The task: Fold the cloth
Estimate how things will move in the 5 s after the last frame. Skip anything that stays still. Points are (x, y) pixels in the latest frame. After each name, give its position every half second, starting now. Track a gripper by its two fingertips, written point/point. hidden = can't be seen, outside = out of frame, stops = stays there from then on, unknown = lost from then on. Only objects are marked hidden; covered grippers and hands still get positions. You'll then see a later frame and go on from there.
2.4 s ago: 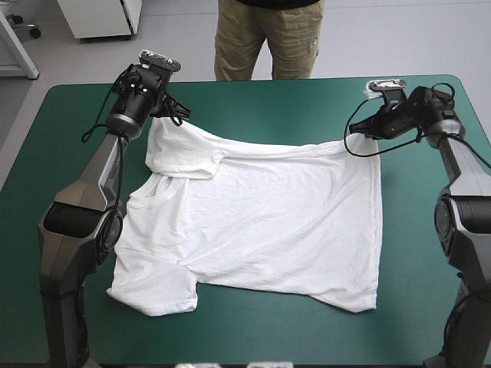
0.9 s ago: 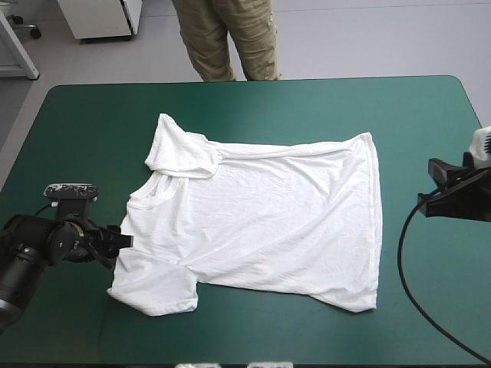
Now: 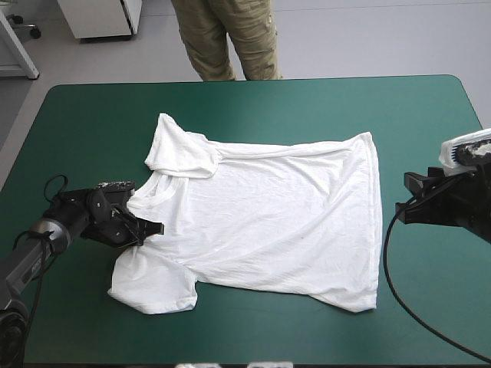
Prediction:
white T-shirt: (256, 218) (217, 212) (177, 206) (137, 201) stops
left gripper: (140, 244)/(141, 241) (105, 211)/(106, 208) (69, 178)/(71, 176) (34, 146)/(35, 143) (48, 170)/(41, 167) (62, 193)/(46, 190) (84, 239)/(70, 228) (116, 296)/(113, 271) (133, 300)/(128, 280) (131, 301)/(129, 284) (126, 301)/(126, 293)
right gripper: (408, 182)/(407, 176) (402, 177)/(400, 171) (395, 172)/(394, 166) (388, 167)/(387, 161) (387, 172)/(387, 166) (386, 177)/(386, 171) (383, 180)/(383, 174) (379, 179)/(378, 173) stops

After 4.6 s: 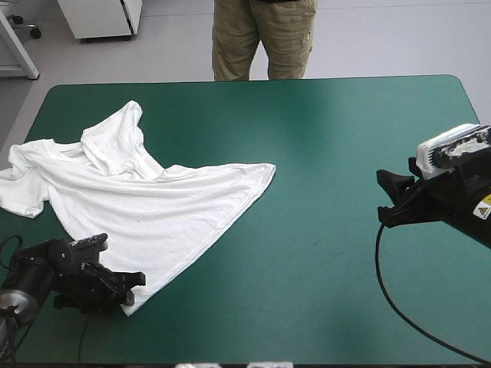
white T-shirt: (137, 201) (137, 201) (137, 200) (137, 199) (137, 199) (137, 199) (137, 199) (142, 191) (157, 172) (203, 141) (239, 161)
left gripper: (130, 301)/(129, 285) (125, 300)/(125, 295) (126, 290)/(126, 286) (128, 284)/(128, 280) (128, 286)/(128, 282) (128, 287)/(128, 283) (128, 287)/(128, 283) (118, 267)/(118, 263) (94, 218)/(94, 214) (34, 79)/(33, 73) outside
right gripper: (379, 179)/(378, 173) (379, 178)/(378, 172) (348, 183)/(341, 166) (316, 186)/(306, 163) (293, 183)/(282, 163) (274, 180)/(264, 165) (269, 179)/(264, 171) (268, 161)/(266, 158) (273, 122)/(271, 118) (327, 38)/(325, 31) outside

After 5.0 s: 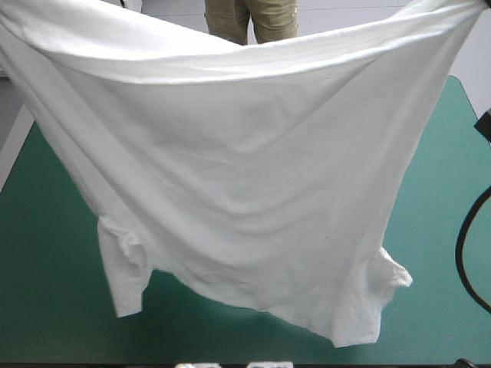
white T-shirt: (240, 161) (222, 136) (234, 28) (239, 92) (242, 150) (240, 183) (240, 197) (240, 203) (241, 207) stops
left gripper: outside (35, 9)/(34, 4) outside outside (145, 200)/(145, 196) (131, 257)/(131, 253) (128, 279)/(128, 275) (134, 289)/(132, 278) (136, 264)/(132, 242) (142, 207)/(140, 187) (167, 179)/(165, 163)
right gripper: outside (405, 13)/(404, 6) outside outside (343, 189)/(343, 186) (346, 255)/(345, 251) (347, 279)/(347, 275) (353, 289)/(350, 276) (359, 272)/(353, 244) (358, 224)/(353, 196) (363, 216)/(359, 186)

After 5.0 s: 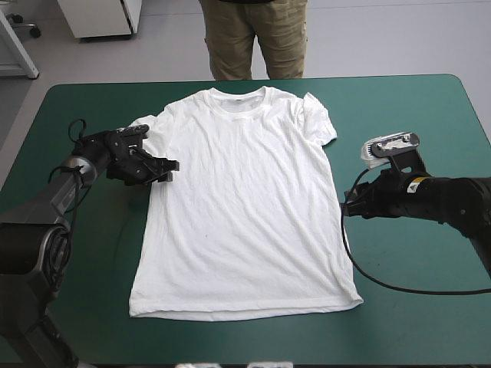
white T-shirt: (241, 207) (241, 207) (241, 207) (241, 207) (241, 207) (241, 197) (243, 172) (246, 166) (246, 188) (242, 135) (248, 128)
left gripper: (168, 179)/(166, 163) (163, 176)/(162, 170) (161, 176)/(161, 173) (161, 176)/(161, 173) (161, 176)/(161, 173) (146, 162)/(146, 159) (107, 129)/(107, 124) (77, 110)/(76, 104) (91, 113)/(90, 107) (122, 92)/(121, 87) (143, 144)/(144, 140)
right gripper: (363, 216)/(359, 186) (362, 205)/(356, 177) (341, 178)/(334, 156) (326, 163)/(321, 148) (323, 160)/(320, 152) (333, 152)/(331, 148) (364, 135)/(363, 130) (397, 129)/(395, 122) (400, 126)/(399, 120) (361, 93)/(360, 88) (347, 136)/(346, 132)

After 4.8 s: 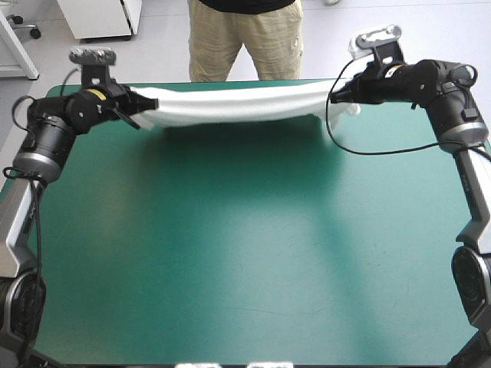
white T-shirt: (245, 107) (250, 158) (250, 200) (250, 203) stops
left gripper: (140, 107)/(140, 103) (147, 194)/(148, 191) (142, 248)/(143, 245) (141, 234)/(146, 213) (145, 213)/(149, 189) (147, 214)/(150, 189) (146, 217)/(149, 193) (144, 212)/(148, 187) (141, 205)/(145, 178) (138, 208)/(144, 181) (128, 207)/(133, 183)
right gripper: (347, 92)/(346, 88) (348, 196)/(346, 192) (357, 254)/(356, 250) (376, 224)/(373, 200) (386, 199)/(384, 174) (360, 194)/(363, 175) (360, 192)/(360, 188) (360, 191)/(359, 187) (336, 198)/(335, 194) (300, 208)/(297, 202) (320, 202)/(311, 179)

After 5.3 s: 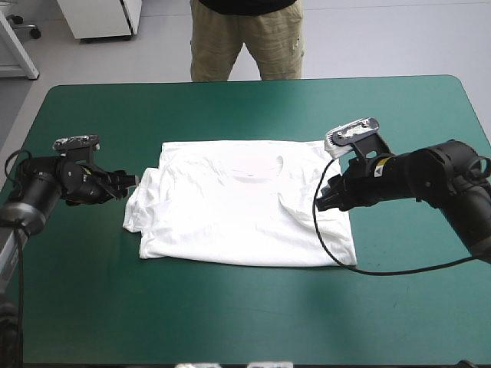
left gripper: (124, 195)/(124, 173) (139, 193)/(135, 175) (145, 195)/(141, 186) (150, 188)/(150, 184) (178, 195)/(179, 191) (197, 205)/(202, 193) (161, 211)/(171, 188) (138, 248)/(145, 223) (147, 257)/(148, 237) (145, 253)/(145, 245) (143, 252)/(143, 248)
right gripper: (342, 208)/(330, 180) (344, 210)/(335, 182) (344, 211)/(338, 183) (344, 211)/(338, 183) (344, 211)/(338, 184) (347, 208)/(337, 183) (371, 230)/(360, 206) (374, 269)/(369, 242) (369, 278)/(366, 250) (371, 276)/(367, 248) (358, 273)/(355, 251)

